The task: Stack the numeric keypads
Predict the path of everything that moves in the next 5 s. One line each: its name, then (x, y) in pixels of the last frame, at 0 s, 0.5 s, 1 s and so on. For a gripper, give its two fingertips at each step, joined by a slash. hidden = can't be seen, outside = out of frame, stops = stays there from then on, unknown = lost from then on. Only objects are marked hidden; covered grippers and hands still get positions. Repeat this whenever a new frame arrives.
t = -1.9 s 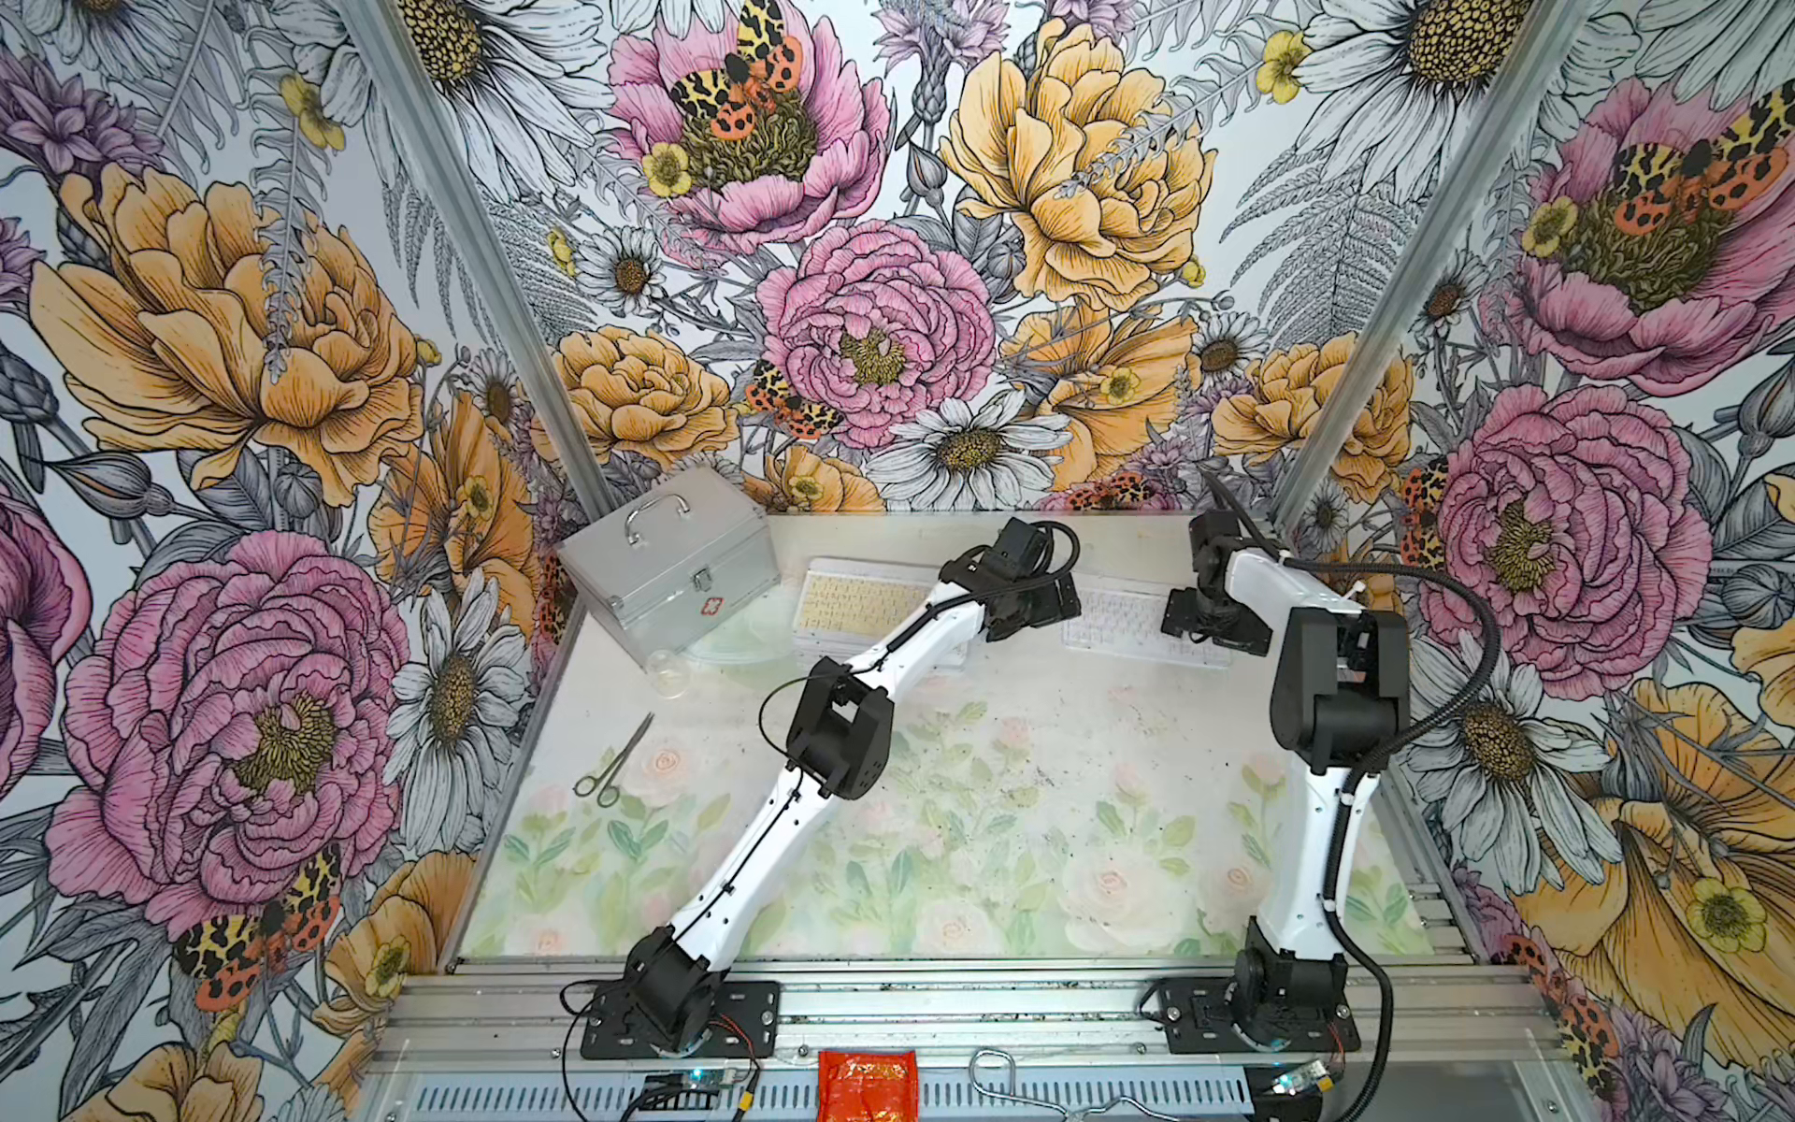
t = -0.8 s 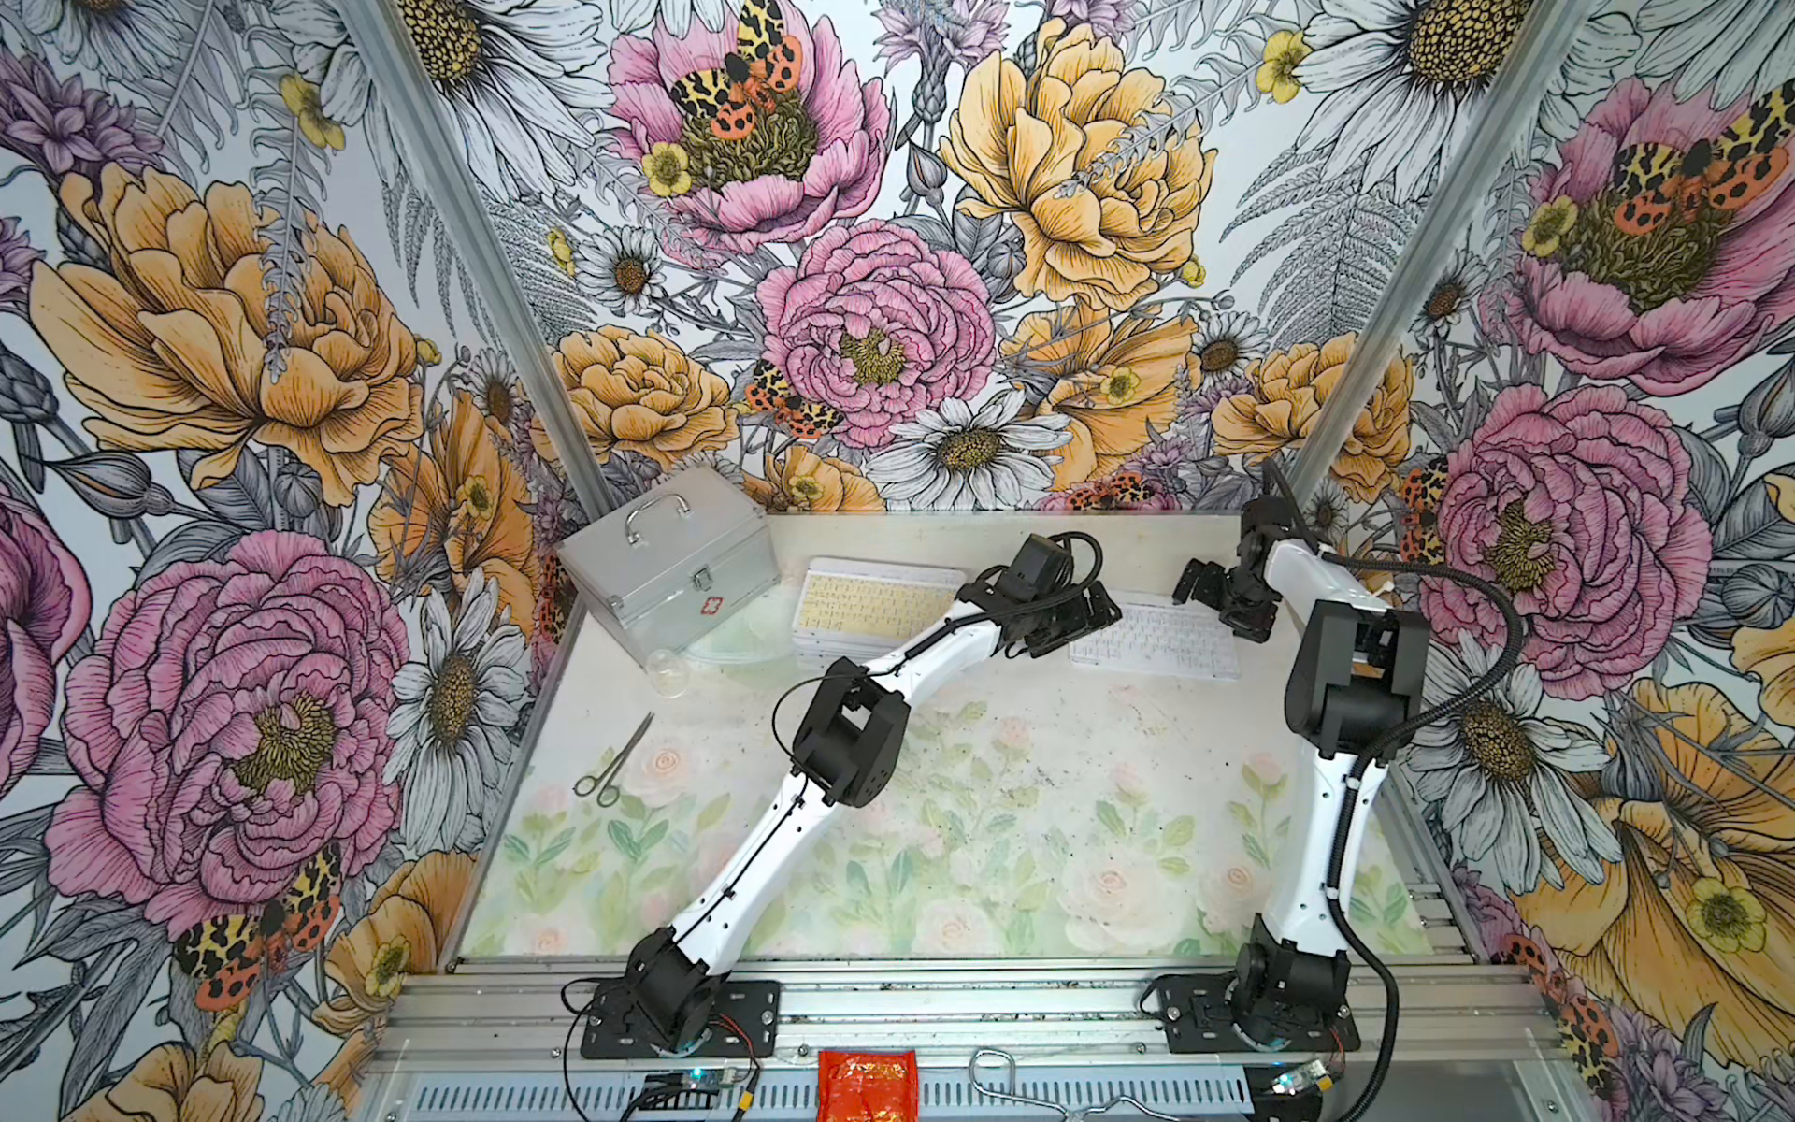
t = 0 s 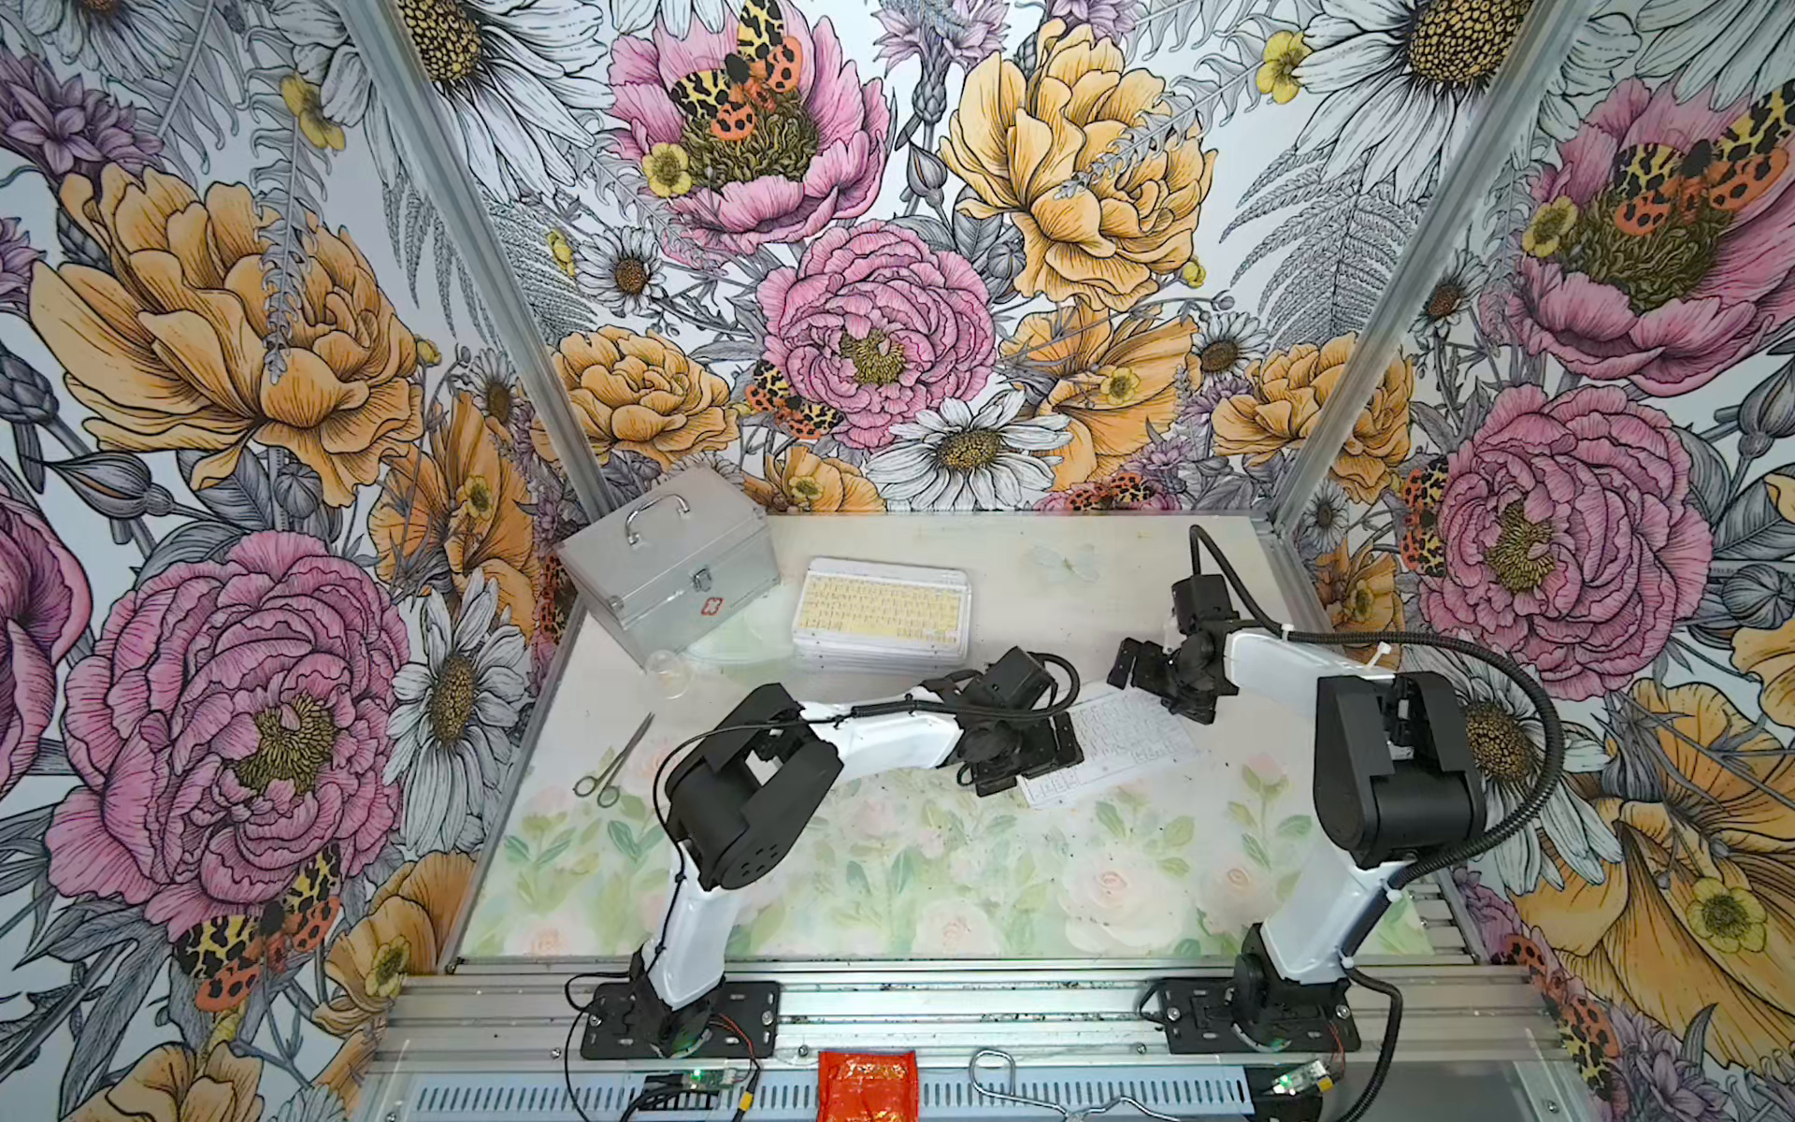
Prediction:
white keyboard: (1097, 746) (1028, 743) (1002, 742) (986, 741) (996, 741) (996, 741) (996, 741) (996, 741) (998, 730) (1002, 709) (1004, 695)
robot's left gripper: (1016, 776)/(1080, 753) (947, 767)/(1001, 728) (884, 756)/(934, 714) (882, 754)/(932, 715) (901, 739)/(947, 699) (902, 731)/(947, 689) (899, 725)/(942, 683) (900, 721)/(942, 679) (901, 716)/(943, 673) stops
robot's right gripper: (1110, 680)/(1171, 706) (1061, 694)/(1118, 720) (1016, 701)/(1072, 730) (1045, 665)/(1092, 700) (1025, 649)/(1065, 683) (1029, 647)/(1064, 681) (1028, 643)/(1061, 679) (1032, 648)/(1067, 684) (1034, 654)/(1068, 687) (1041, 613)/(1068, 643) (1038, 563)/(1052, 598)

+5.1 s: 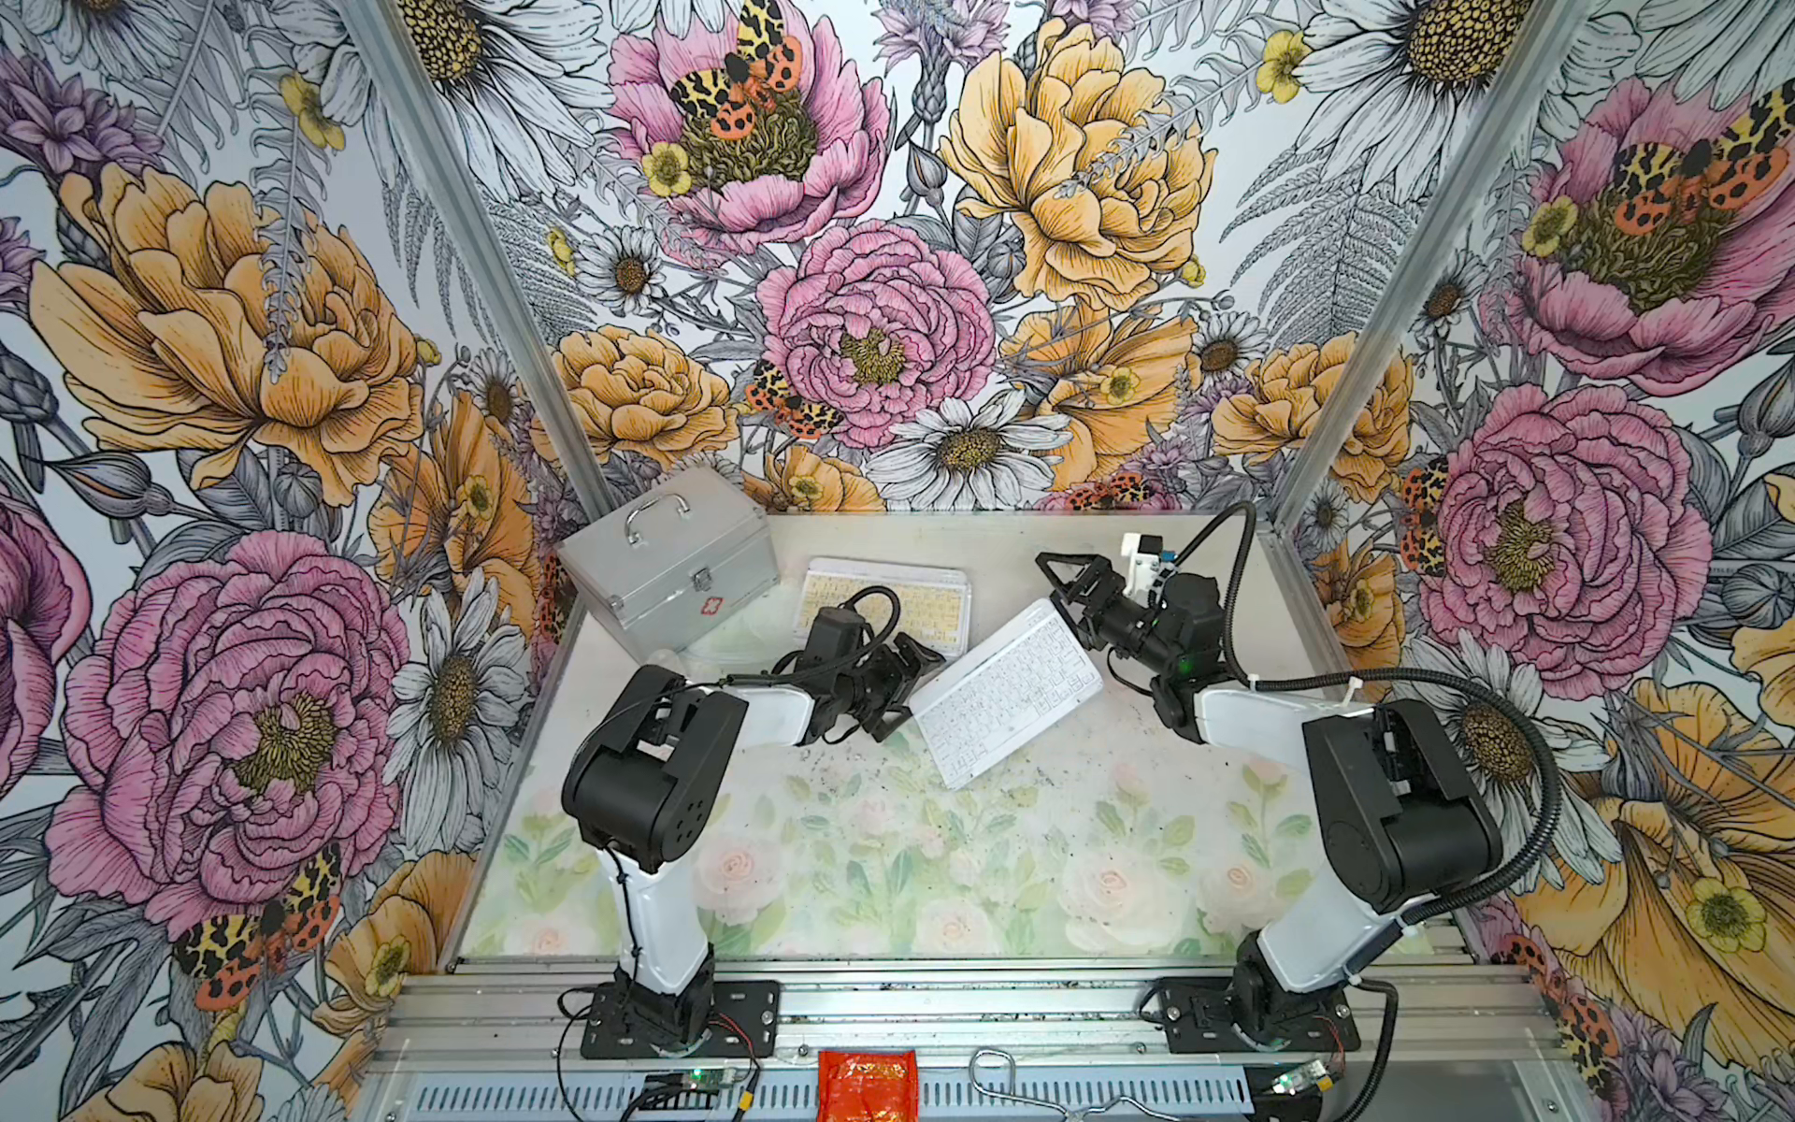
white keyboard: (1004, 693) (1001, 721) (1013, 732) (1013, 746) (1011, 760) (999, 744) (981, 663) (927, 583) (883, 567) (883, 589) (886, 592)
robot's left gripper: (914, 712)/(946, 662) (929, 722)/(960, 673) (931, 723)/(961, 673) (936, 726)/(966, 676) (939, 725)/(969, 676) (941, 723)/(971, 674) (916, 684)/(947, 631) (807, 626)/(845, 574) (785, 628)/(824, 578) stops
robot's right gripper: (1038, 559)/(1050, 595) (1016, 593)/(1027, 638) (1032, 620)/(1054, 674) (1034, 633)/(1061, 677) (1039, 687)/(1061, 712) (1052, 707)/(1055, 709) (1048, 644)/(1049, 646) (971, 523)/(973, 524) (924, 514)/(925, 516) (920, 538)/(921, 540) (926, 539)/(928, 543)

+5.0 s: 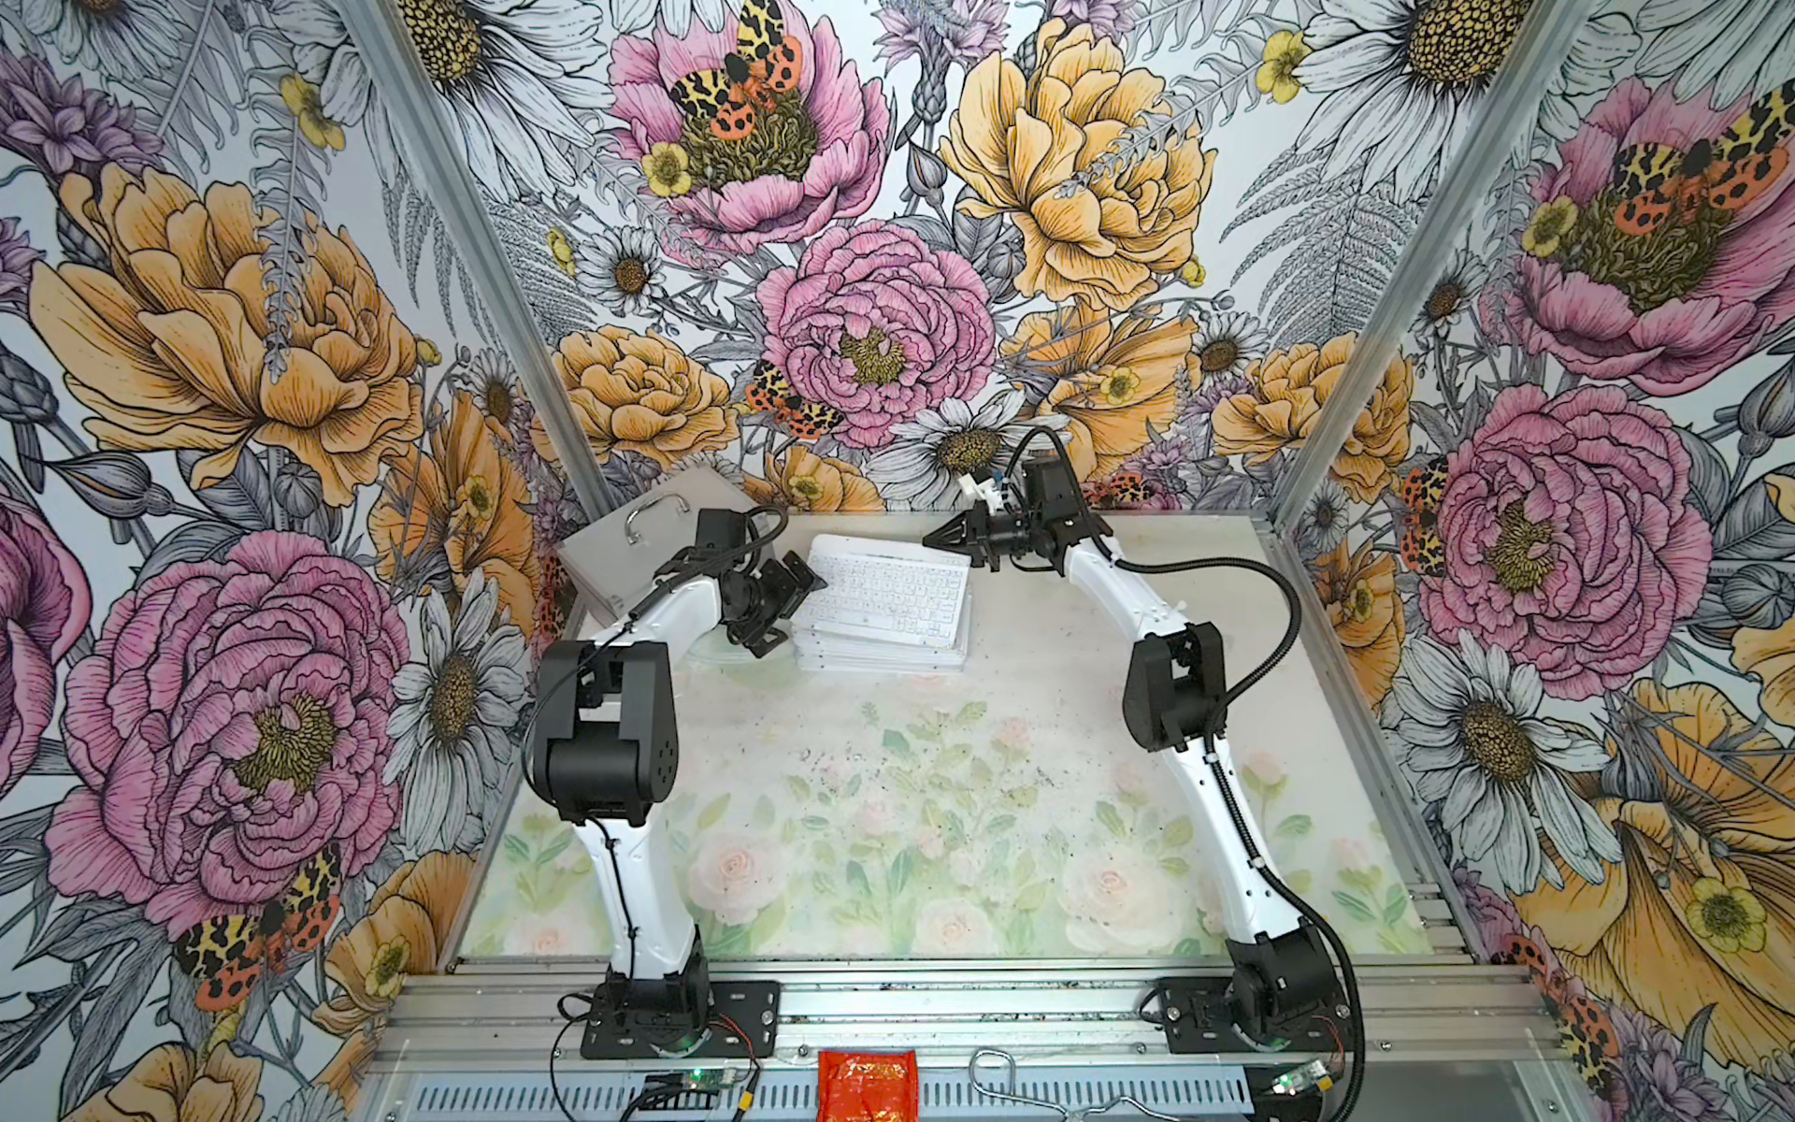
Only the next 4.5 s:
robot's left gripper: (785, 633)/(823, 584) (785, 634)/(823, 585) (785, 634)/(823, 585) (779, 636)/(818, 587) (777, 655)/(818, 604) (780, 666)/(821, 616) (776, 673)/(820, 625) (636, 680)/(703, 645) (662, 671)/(733, 655) (667, 658)/(740, 645)
robot's right gripper: (927, 539)/(929, 544) (931, 534)/(942, 549) (935, 520)/(956, 542) (981, 540)/(1031, 565) (940, 588)/(996, 607) (929, 587)/(987, 604) (915, 582)/(972, 596) (1056, 586)/(1125, 595) (1189, 678)/(1266, 692) (1194, 645)/(1268, 661)

